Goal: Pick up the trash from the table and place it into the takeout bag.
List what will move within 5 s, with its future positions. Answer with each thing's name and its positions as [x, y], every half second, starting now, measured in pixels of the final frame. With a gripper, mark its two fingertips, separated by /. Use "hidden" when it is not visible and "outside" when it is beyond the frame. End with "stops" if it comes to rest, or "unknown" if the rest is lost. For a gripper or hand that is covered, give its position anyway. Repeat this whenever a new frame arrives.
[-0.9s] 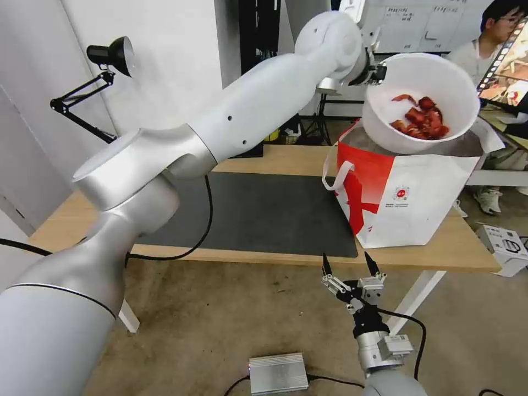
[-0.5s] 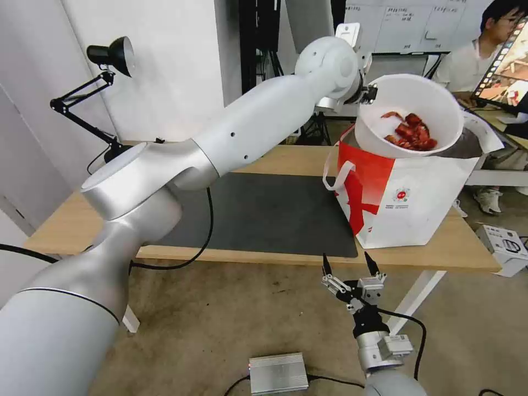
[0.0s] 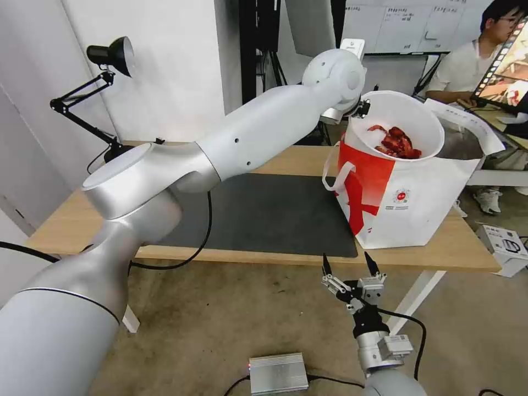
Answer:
white plastic bowl with crayfish shells: [394, 134] [394, 142] [394, 148] [390, 151] [389, 153] [406, 156] hidden hidden hidden hidden hidden
robot's left gripper: [356, 113]/[356, 113] [358, 117]/[358, 117] [357, 117]/[367, 119] [355, 117]/[382, 121] [356, 112]/[398, 117] [370, 110]/[414, 113] [365, 104]/[408, 107] [352, 103]/[391, 109] [334, 95]/[371, 105] [305, 105]/[338, 116] [275, 119]/[306, 131]

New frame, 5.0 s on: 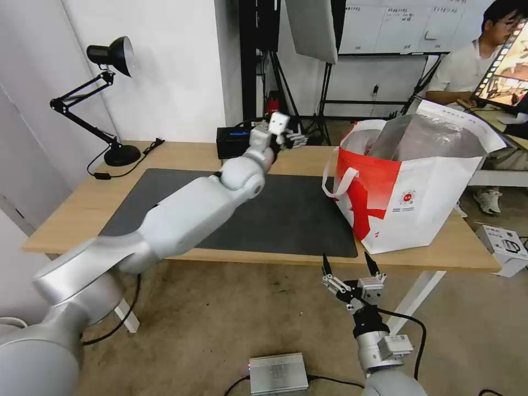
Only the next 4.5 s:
robot's left gripper: [275, 119]/[306, 131] [256, 134]/[286, 144] [234, 145]/[265, 154] [218, 157]/[250, 165] [190, 173]/[223, 181] [180, 181]/[214, 188] [159, 201]/[195, 207] [141, 231]/[178, 235] [138, 240]/[178, 244] [141, 240]/[180, 244]

